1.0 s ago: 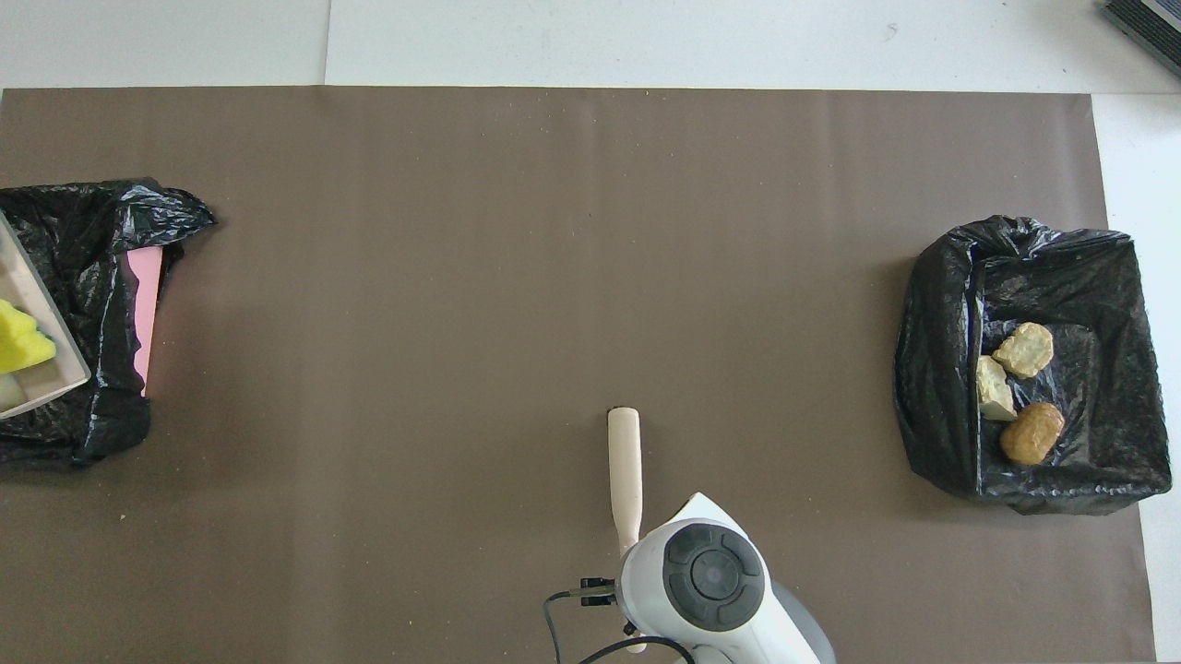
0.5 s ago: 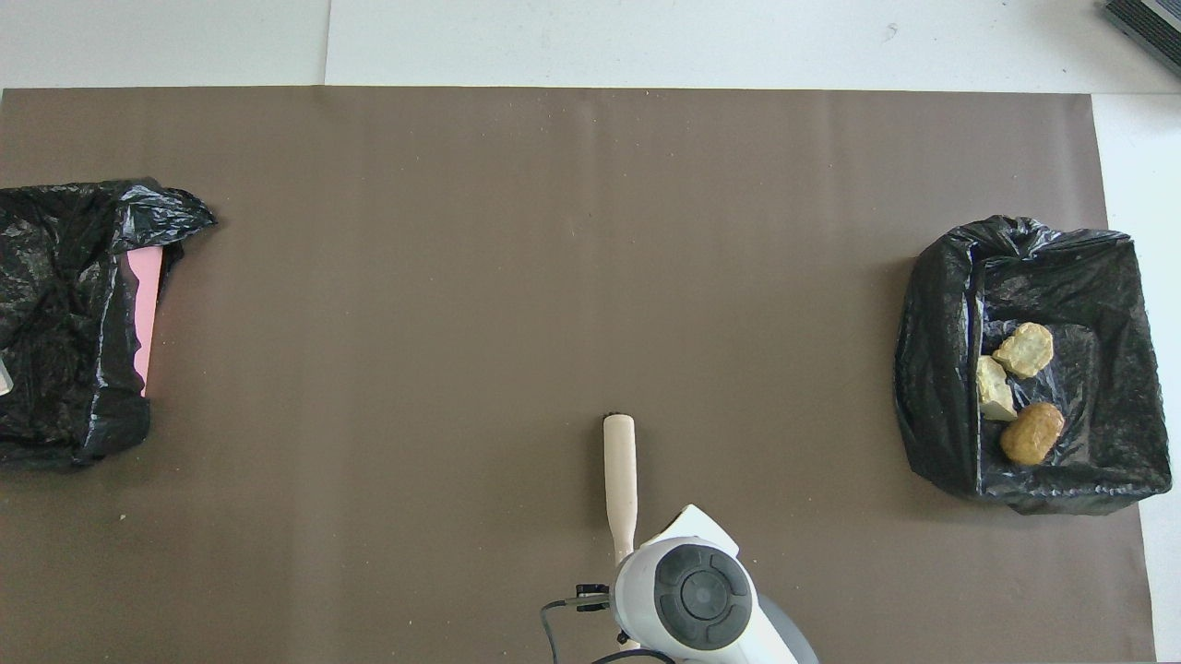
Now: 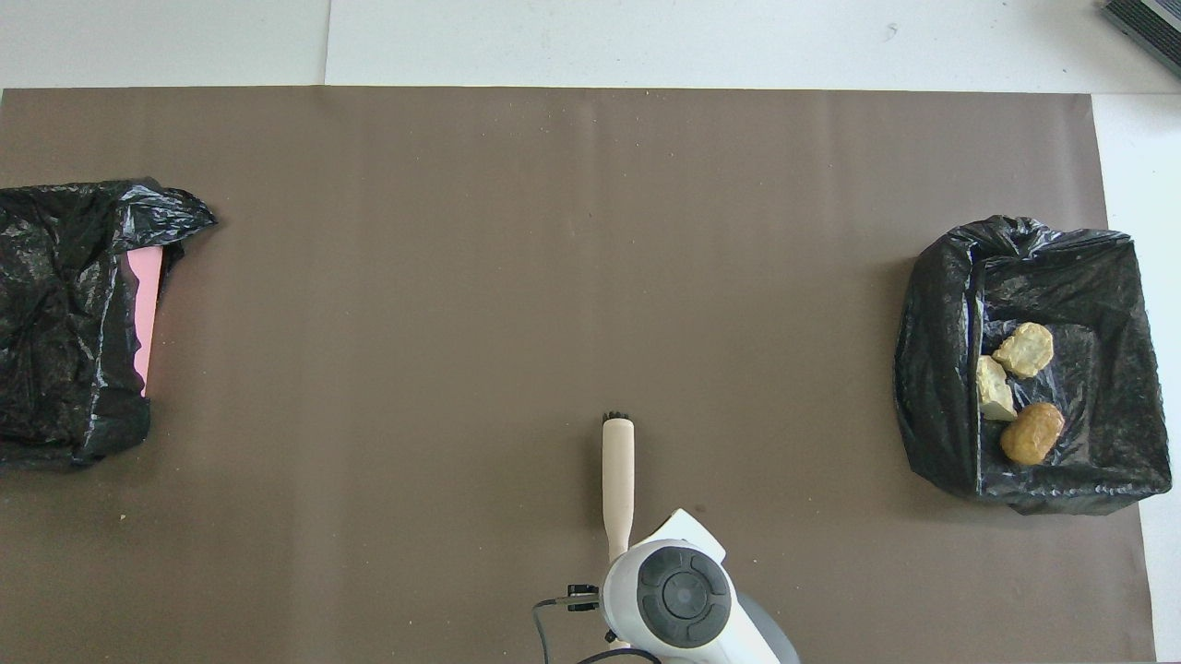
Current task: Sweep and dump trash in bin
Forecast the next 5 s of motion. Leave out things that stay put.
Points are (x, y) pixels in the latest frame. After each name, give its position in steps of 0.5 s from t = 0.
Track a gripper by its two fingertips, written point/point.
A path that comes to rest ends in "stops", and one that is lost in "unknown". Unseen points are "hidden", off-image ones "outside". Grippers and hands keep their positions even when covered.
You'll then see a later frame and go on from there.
beige dustpan: hidden hidden hidden hidden hidden hidden (37, 297) (154, 276) (429, 230) (536, 209) (602, 229)
left gripper: outside outside outside outside outside outside outside outside (371, 298)/(392, 307) (494, 285)/(516, 289) (586, 303)/(608, 305)
right gripper: (609, 598)/(631, 598) (614, 576)/(651, 579) (675, 477)/(712, 481) (809, 398)/(846, 401) (916, 373)/(953, 376) (1043, 343)/(1080, 347) outside outside outside outside outside

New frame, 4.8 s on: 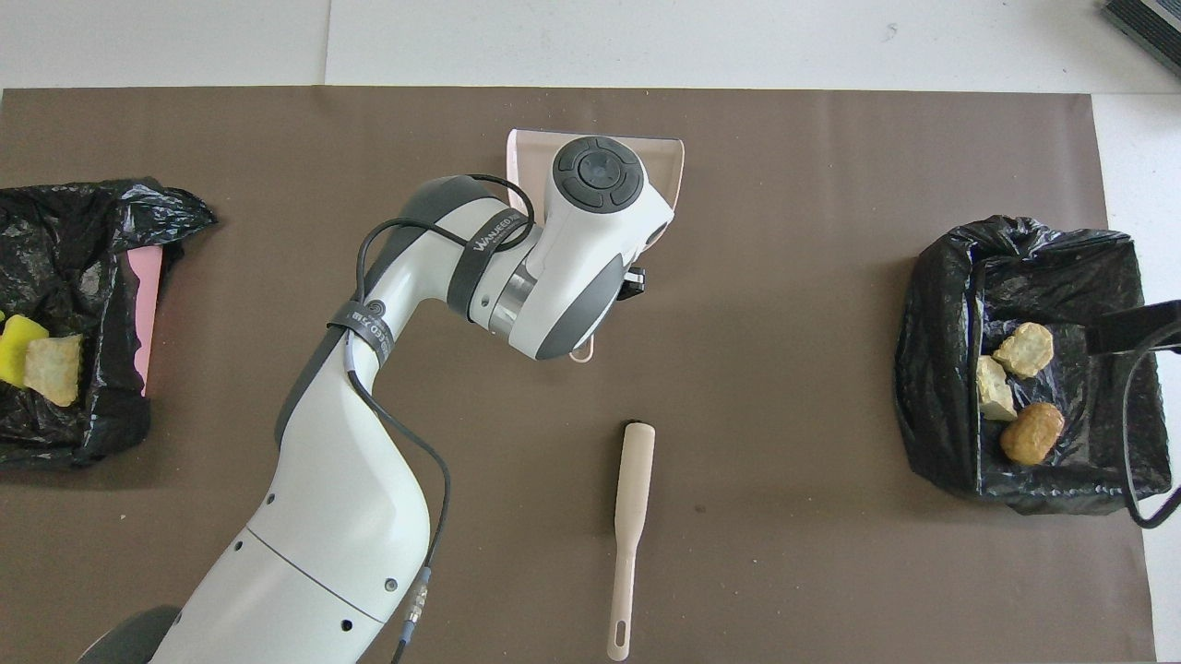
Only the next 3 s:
beige dustpan: (592, 220) (624, 249) stops
left gripper: (576, 295)/(598, 297) (607, 319)/(629, 321) (586, 284)/(619, 290) (365, 264)/(376, 295) outside outside outside

